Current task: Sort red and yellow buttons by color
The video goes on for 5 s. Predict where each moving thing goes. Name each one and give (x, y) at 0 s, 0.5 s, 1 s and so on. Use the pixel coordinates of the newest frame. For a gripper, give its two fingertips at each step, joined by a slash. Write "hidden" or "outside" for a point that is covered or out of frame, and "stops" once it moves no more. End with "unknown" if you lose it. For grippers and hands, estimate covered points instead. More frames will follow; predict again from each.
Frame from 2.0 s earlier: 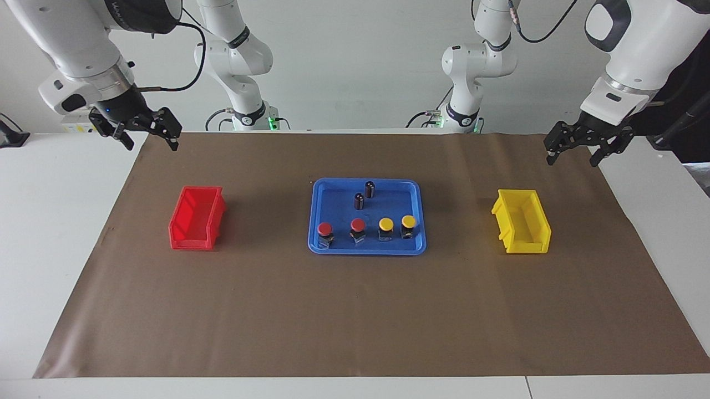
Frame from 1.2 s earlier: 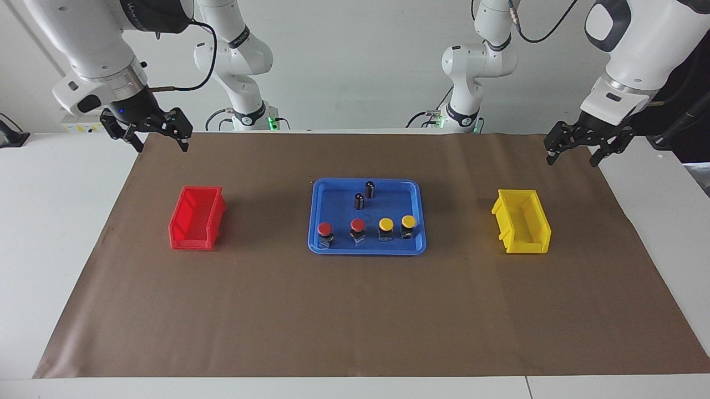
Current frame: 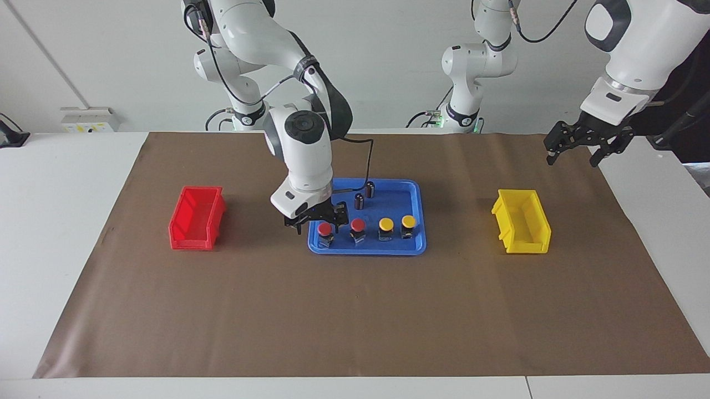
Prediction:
red push button: (325, 234) (325, 234) (325, 233) (284, 220) (211, 202) (187, 201) (195, 202) (195, 205) stops
yellow push button: (408, 226) (408, 226) (408, 226) (408, 226) (408, 226) (408, 226) (408, 226) (408, 227) (408, 227) (422, 216) (457, 191)
robot's left gripper: (552, 162)/(593, 163) (552, 162)/(593, 163) (552, 162)/(592, 163) (543, 158)/(582, 159) (469, 179)/(504, 178) (418, 209)/(445, 206) (405, 223)/(431, 219) (395, 226)/(419, 222) (398, 226)/(421, 222) (404, 222)/(417, 220) (452, 188)/(467, 185)
robot's right gripper: (301, 233)/(335, 232) (311, 233)/(340, 232) (316, 233)/(333, 233) (297, 226)/(312, 226) (171, 190)/(188, 187) (181, 202)/(196, 199) (186, 203)/(200, 200) (184, 205)/(205, 200) (162, 197)/(190, 191) (204, 198)/(241, 193) (254, 198)/(293, 196)

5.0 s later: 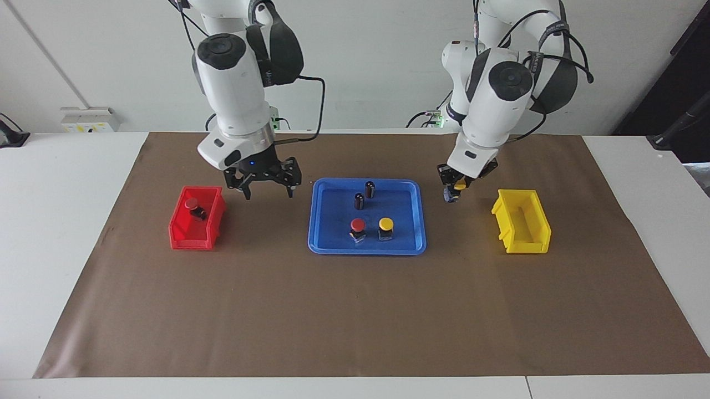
red push button: (357, 229) (357, 229) (357, 229) (357, 230) (333, 229) (216, 217) (192, 218) (191, 222) (192, 224) stops
yellow push button: (454, 191) (500, 196) (523, 204) (527, 207) (519, 207) stops
robot's left gripper: (448, 188)/(462, 186) (510, 190)/(524, 189) (527, 198)/(541, 197) (528, 205)/(541, 204) (517, 207)/(529, 206) (512, 207)/(531, 206) (508, 167)/(544, 168) (428, 195)/(461, 194) (375, 211)/(406, 209) (374, 220)/(403, 218) (374, 226)/(400, 224)
robot's right gripper: (248, 197)/(286, 195) (340, 224)/(374, 224) (347, 230)/(376, 231) (348, 227)/(369, 228) (336, 226)/(350, 226) (194, 208)/(211, 206) (178, 219)/(194, 217) (177, 220)/(192, 217) (182, 223)/(197, 220) (185, 224)/(204, 220) (163, 217)/(198, 209)

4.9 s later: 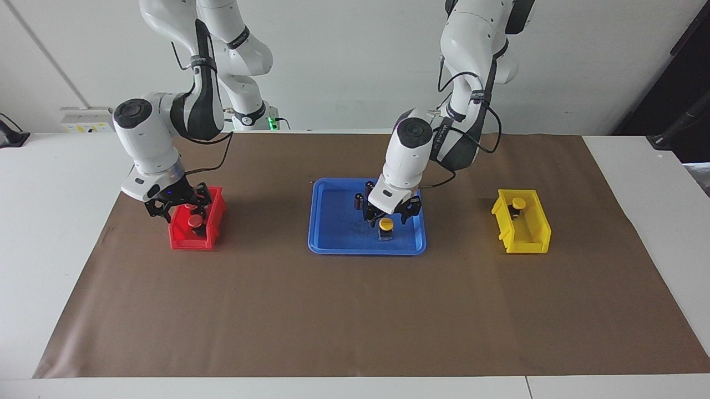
yellow push button: (386, 228) (389, 226) (411, 215) (490, 221) (528, 227) stops
robot's left gripper: (373, 225)/(401, 223) (380, 228)/(393, 226) (405, 210)/(419, 209) (493, 218)/(507, 218) (530, 223)/(544, 222) (533, 226)/(545, 223) (525, 229)/(538, 227) (524, 229)/(543, 226) (538, 211)/(571, 209) (554, 160)/(592, 161) unknown
robot's right gripper: (170, 221)/(202, 213) (134, 176)/(176, 172) (112, 148)/(156, 147) (112, 149)/(154, 150) (109, 149)/(151, 150) (109, 149)/(152, 150) (115, 150)/(158, 150) (116, 150)/(159, 150) (121, 149)/(164, 149) (126, 149)/(168, 148) unknown

